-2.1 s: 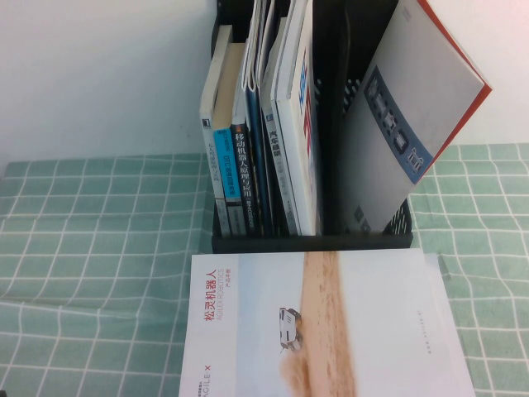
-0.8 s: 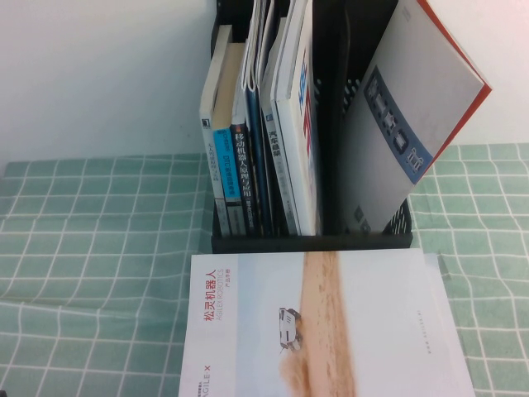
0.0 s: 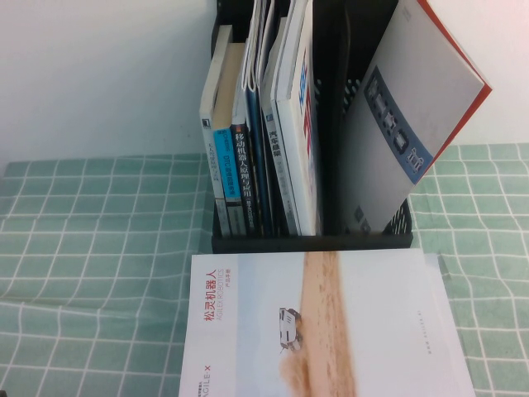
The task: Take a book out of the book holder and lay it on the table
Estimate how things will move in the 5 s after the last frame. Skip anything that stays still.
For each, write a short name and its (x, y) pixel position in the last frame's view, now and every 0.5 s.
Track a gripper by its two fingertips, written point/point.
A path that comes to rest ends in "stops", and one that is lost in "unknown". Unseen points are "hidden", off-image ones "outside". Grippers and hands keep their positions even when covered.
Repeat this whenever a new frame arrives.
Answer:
brochure with desert vehicle photo: (317, 331) (317, 331) (317, 331) (317, 331) (317, 331) (317, 331) (317, 331) (317, 331) (310, 332) (286, 337) (286, 337)
robot's left gripper: outside outside outside outside outside (129, 300)/(129, 300) (159, 284)/(159, 284) (164, 288)/(164, 288) (168, 282)/(168, 282) (167, 278)/(181, 270) (163, 309)/(186, 297)
robot's right gripper: outside outside outside outside outside outside (442, 313)/(442, 313) (456, 313)/(456, 313) (440, 321)/(440, 321) (417, 330)/(417, 330) (414, 309)/(414, 309)

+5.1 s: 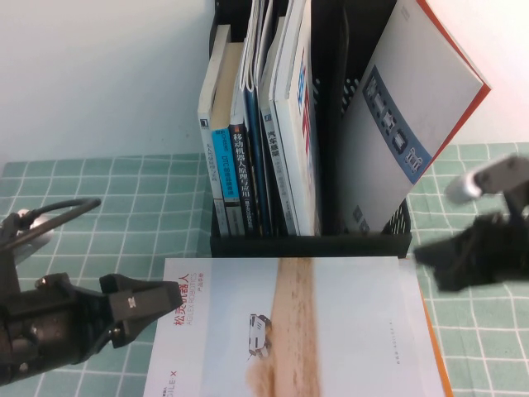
white brochure with blue stripe: (403, 113) (403, 113) (403, 113) (403, 113) (403, 113) (400, 113) (395, 112) (389, 110) (394, 88) (419, 84) (389, 131)
robot's left gripper: (165, 306)/(188, 293) (173, 292)/(185, 287) (254, 149)/(256, 149) (432, 95)/(432, 95) (436, 103)/(436, 103) (422, 102)/(423, 102) (422, 103)/(422, 103) (420, 104)/(420, 104) (387, 92)/(387, 92) (351, 51)/(352, 51) outside
robot's right gripper: (419, 265)/(419, 265) (390, 162)/(397, 155) (401, 154)/(423, 137) (521, 89)/outside (461, 145)/(482, 134) (435, 143)/(458, 128) (414, 160)/(435, 147) (399, 153)/(401, 152) (418, 75)/(418, 74) outside (409, 138)/(409, 136)

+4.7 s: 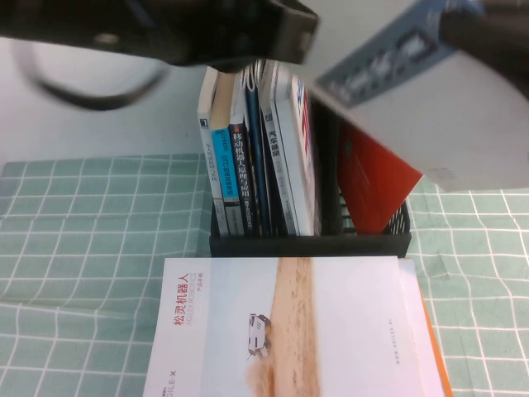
white brochure with blue stripe: (430, 83) (361, 163) (293, 243) (262, 300) (286, 323) (296, 332) stops
robot's left gripper: (305, 3)/(305, 3) (131, 32)/(131, 32) (154, 188)/(155, 189) (176, 225)/(176, 226) (183, 222)/(183, 222) (2, 105)/(2, 106) (4, 303)/(4, 303) (90, 377)/(91, 378) outside outside outside
robot's right gripper: (442, 16)/(443, 15) (362, 202)/(362, 201) (264, 228)/(264, 227) (256, 331)/(256, 330) outside/(280, 394) (356, 288)/(355, 283) outside outside outside outside outside

